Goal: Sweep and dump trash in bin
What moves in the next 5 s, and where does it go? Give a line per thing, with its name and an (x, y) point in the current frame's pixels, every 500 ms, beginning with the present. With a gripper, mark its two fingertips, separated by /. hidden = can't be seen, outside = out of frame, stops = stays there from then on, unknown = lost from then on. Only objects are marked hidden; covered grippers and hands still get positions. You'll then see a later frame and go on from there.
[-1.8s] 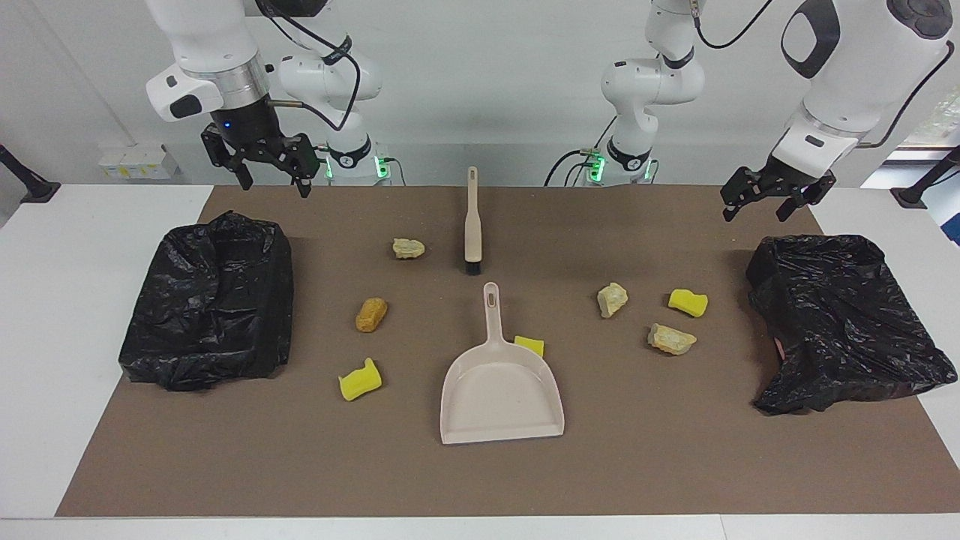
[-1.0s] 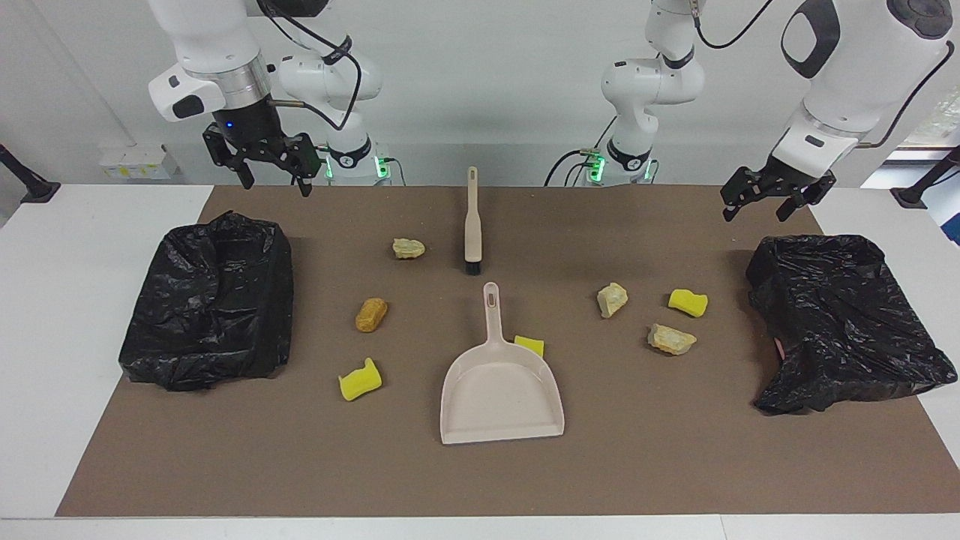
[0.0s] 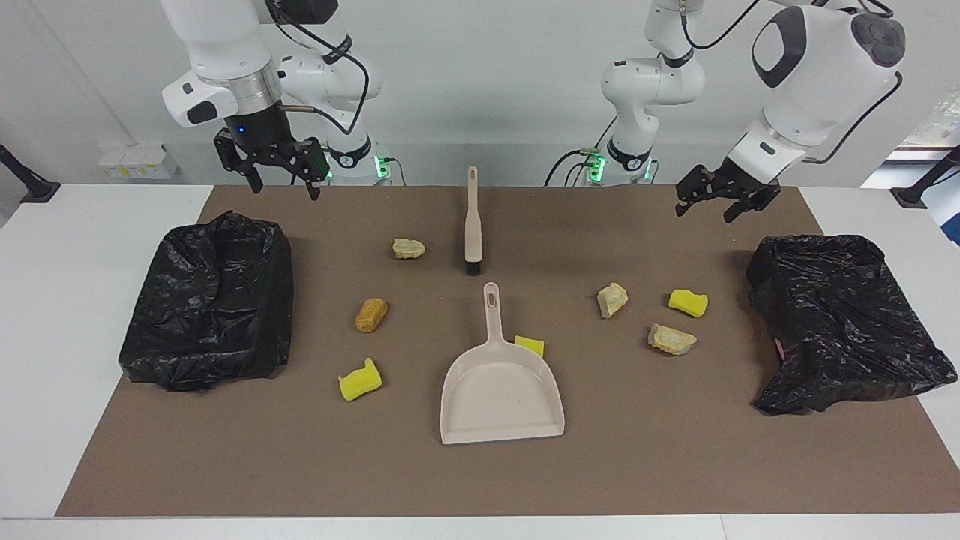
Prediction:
beige dustpan: (501, 378) (501, 378) (501, 378) (501, 378) (501, 378) (501, 378) (494, 385) (487, 370) (460, 349) (434, 341) (436, 339)
beige hand brush: (473, 225) (473, 225) hidden hidden hidden hidden (558, 264) (605, 272) (689, 278) (723, 278) (684, 289)
yellow and green sponge piece: (689, 303) (689, 303) (689, 303) (689, 303) (689, 303) (689, 303) (689, 303) (689, 303) (689, 303) (689, 303) (657, 299)
robot's left gripper: (647, 214)/(690, 223) (563, 216)/(601, 234) (498, 205)/(531, 221) (462, 187)/(495, 199) (461, 198)/(490, 205) (475, 207)/(484, 208) (517, 222)/(527, 222) (578, 247)/(588, 244) (662, 261)/(671, 255) (700, 258)/(708, 253) (657, 270)/(666, 267)
robot's right gripper: (263, 200)/(316, 206) (324, 240)/(377, 241) (428, 295)/(476, 294) (476, 317)/(519, 314) (482, 322)/(513, 320) (486, 325)/(500, 324) (459, 335)/(474, 333) (432, 310)/(445, 302) (399, 321)/(406, 308) (367, 332)/(369, 318) (379, 339)/(380, 325)

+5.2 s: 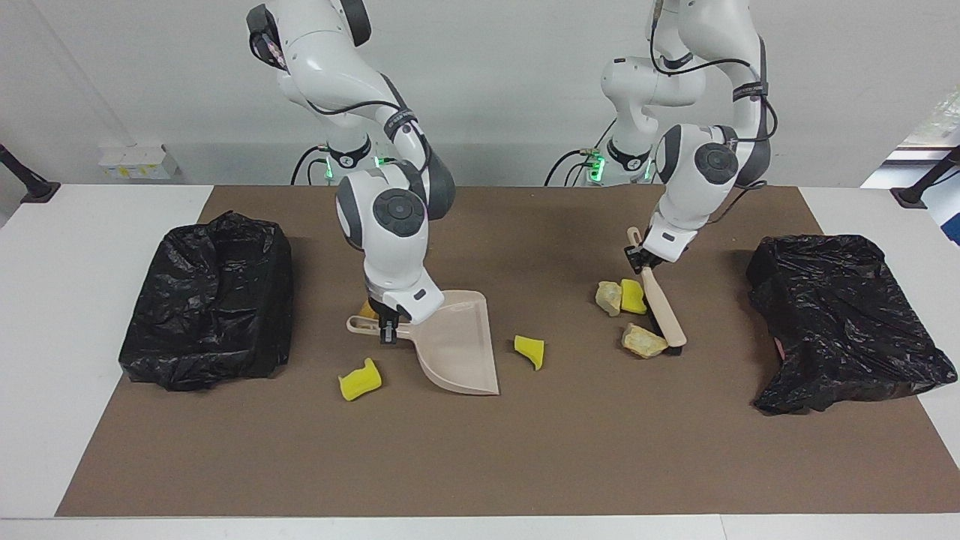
beige dustpan: (441, 339) (463, 332) (480, 316) (482, 312) (480, 309) (482, 309) (482, 309) (482, 309) (471, 308) (438, 313) (385, 312)
beige hand brush: (657, 297) (621, 303) (574, 297) (530, 291) (573, 262) (574, 240) (538, 240) (514, 258) (526, 265) (542, 267) (520, 250)
yellow sponge wedge: (530, 351) (530, 351) (537, 339) (499, 342) (499, 334) (501, 334) (502, 332) (504, 332) (492, 339) (455, 348) (399, 348)
yellow and green sponge piece: (633, 295) (598, 295) (552, 278) (540, 268) (537, 268) (535, 268) (530, 270) (474, 288) (467, 291) (439, 292) (389, 290)
short pale bread chunk: (607, 297) (585, 285) (550, 273) (550, 273) (550, 273) (550, 273) (545, 278) (495, 285) (490, 290) (469, 292) (423, 290)
long striped bread chunk: (643, 341) (606, 336) (557, 324) (495, 314) (490, 307) (492, 309) (494, 307) (482, 312) (472, 316) (444, 321) (393, 319)
robot's left gripper: (638, 272)/(648, 270) (584, 274)/(594, 273) (537, 258)/(547, 259) (516, 258)/(526, 259) (550, 239)/(559, 236) (537, 210)/(544, 205) (513, 224)/(521, 220) (504, 231)/(513, 231) (516, 242)/(525, 242) (527, 240)/(537, 240) (498, 215)/(507, 216)
robot's right gripper: (386, 340)/(386, 327) (418, 328)/(417, 315) (430, 313)/(429, 301) (428, 314)/(427, 301) (427, 315)/(424, 302) (428, 317)/(425, 305) (429, 316)/(426, 304) (427, 316)/(424, 304) (417, 318)/(415, 305) (370, 319)/(371, 305) (265, 306)/(270, 292)

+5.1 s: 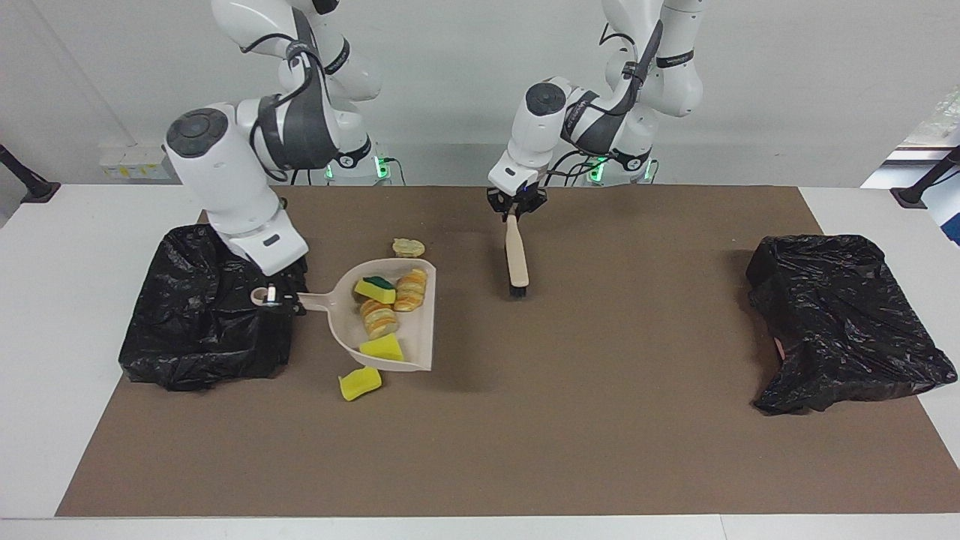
beige dustpan: (370, 312) (254, 287) (162, 260) (159, 259) (160, 256) (171, 252) (211, 265) (298, 313) (400, 370) (482, 396) (520, 389)
yellow sponge wedge: (382, 348) (257, 316) (177, 288) (193, 296) (221, 311) (224, 325) (216, 332) stops
yellow and green sponge piece: (375, 289) (262, 264) (174, 239) (188, 239) (220, 242) (232, 246) (228, 247) hidden (228, 247) stops
short pale bread chunk: (410, 289) (298, 262) (210, 240) (224, 246) (242, 263) (248, 270) (249, 268) hidden (249, 268) stops
long striped bread chunk: (378, 318) (262, 289) (171, 262) (183, 267) (212, 280) (232, 287) (238, 287) hidden (238, 287) stops
robot's left gripper: (497, 214)/(506, 214) (504, 227)/(530, 226) (565, 263)/(603, 259) (632, 292)/(671, 288) (695, 265)/(742, 265) (712, 218)/(763, 221) (723, 210)/(775, 212) stops
robot's right gripper: (229, 298)/(236, 284) (115, 268)/(124, 255) (78, 251)/(85, 238) (77, 240)/(83, 226) (90, 224)/(98, 210) (96, 215)/(101, 201) (138, 225)/(146, 212) (236, 252)/(248, 242) (360, 302)/(375, 297) (473, 336)/(487, 335) (511, 324)/(526, 324)

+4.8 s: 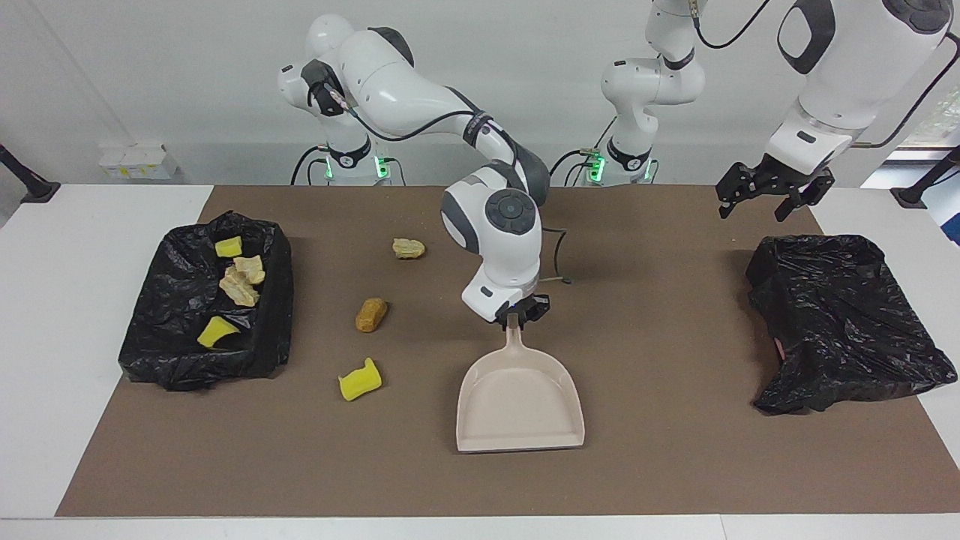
beige hand brush: hidden hidden hidden (506, 240) (506, 240) (506, 240) (506, 240) (506, 240) (468, 226) (408, 225) (396, 222)
robot's left gripper: (726, 214)/(778, 216) (726, 214)/(778, 216) (726, 214)/(778, 216) (726, 214)/(778, 216) (725, 215)/(777, 217) (668, 227)/(721, 230) (604, 257)/(656, 262) (550, 295)/(598, 299) (516, 312)/(561, 316) (489, 323)/(529, 326) (507, 329)/(521, 330)
robot's right gripper: (504, 328)/(518, 327) (508, 327)/(523, 326) (506, 325)/(532, 324) (476, 255)/(523, 254) (468, 192)/(509, 195) (484, 202)/(520, 205) (492, 208)/(526, 212) (504, 208)/(519, 210) (477, 192)/(487, 195) (424, 193)/(432, 198) (420, 192)/(428, 198)

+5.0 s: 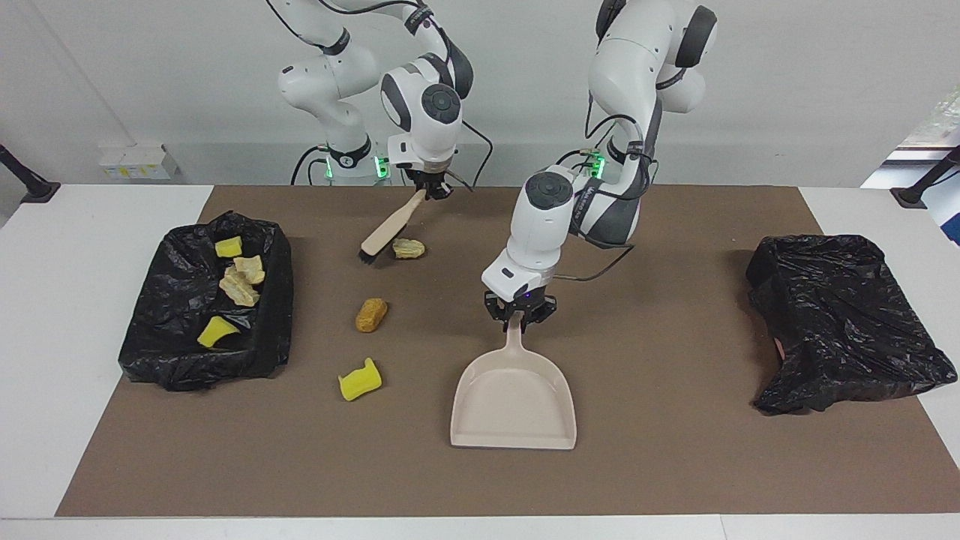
beige dustpan: (513, 387) (545, 381) (560, 351) (565, 321) (553, 296) (542, 287) (540, 288) (537, 289) (531, 290) (523, 290) (519, 288)
beige hand brush: (396, 222) (410, 235) (435, 253) (450, 261) (466, 256) (488, 248) (477, 255) (400, 282) (346, 291) (360, 283) (430, 264)
small pale bread piece: (408, 247) (418, 247) (448, 267) (467, 276) (487, 269) (510, 264) (513, 264) (510, 266) (503, 269) (494, 269) (492, 266)
golden-brown nugget: (372, 314) (372, 314) (372, 314) (372, 314) (372, 314) (372, 314) (372, 314) (372, 314) (372, 314) (383, 313) (448, 298)
robot's left gripper: (507, 329)/(521, 330) (547, 315)/(562, 317) (596, 290)/(610, 298) (615, 275)/(623, 286) (602, 260)/(608, 272) (587, 261)/(591, 272) (586, 261)/(591, 272) (585, 261)/(590, 271) (577, 258)/(584, 269) (564, 256)/(570, 267) (564, 257)/(570, 267)
robot's right gripper: (420, 192)/(428, 198) (432, 207)/(440, 212) (447, 224)/(456, 228) (460, 223)/(470, 225) (466, 218)/(477, 219) (489, 204)/(499, 204) (469, 217)/(479, 216) (390, 249)/(401, 249) (340, 249)/(351, 251) (360, 240)/(370, 242) (429, 222)/(439, 223)

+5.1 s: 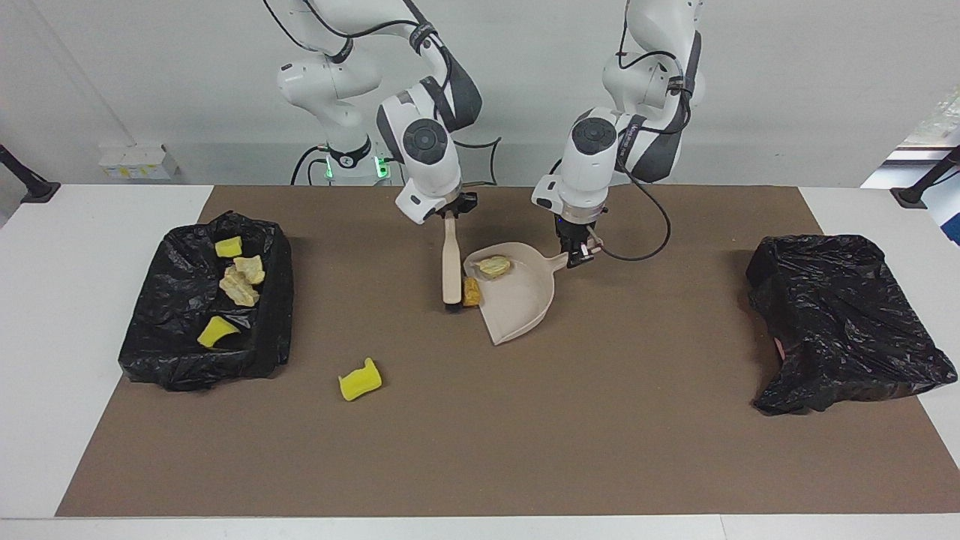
beige dustpan: (519, 288) (519, 288) (519, 289) (519, 289) (519, 290) (519, 292) (528, 298) (573, 318) (639, 320) (722, 301) (787, 280)
beige hand brush: (451, 258) (446, 255) (371, 299) (320, 353) (364, 355) (461, 300) (467, 259) (466, 241) (477, 231) (485, 228) (485, 228)
small pale bread piece: (492, 266) (494, 266) (494, 267) (494, 267) (493, 267) (492, 267) (500, 272) (545, 289) (606, 288) (687, 267) (751, 249)
golden-brown nugget: (471, 293) (486, 287) (486, 288) (486, 288) (489, 287) (501, 283) (509, 288) (557, 308) (622, 308) (705, 290) (771, 272)
notched yellow sponge piece: (360, 381) (360, 381) (360, 381) (362, 380) (395, 363) (497, 311) (524, 309) (574, 331) (639, 334) (722, 316) (786, 297)
robot's left gripper: (565, 257)/(570, 267) (566, 259)/(571, 270) (566, 260)/(571, 271) (566, 260)/(571, 271) (566, 260)/(571, 271) (566, 261)/(572, 271) (570, 266)/(577, 277) (618, 290)/(625, 301) (687, 291)/(696, 304) (787, 279)/(795, 292) (882, 257)/(890, 270)
robot's right gripper: (444, 216)/(455, 216) (434, 209)/(446, 207) (351, 255)/(363, 253) (289, 311)/(302, 309) (337, 318)/(348, 314) (431, 266)/(440, 261) (436, 217)/(446, 213) (450, 202)/(460, 201) (471, 190)/(481, 190) (477, 196)/(487, 196) (470, 196)/(498, 196)

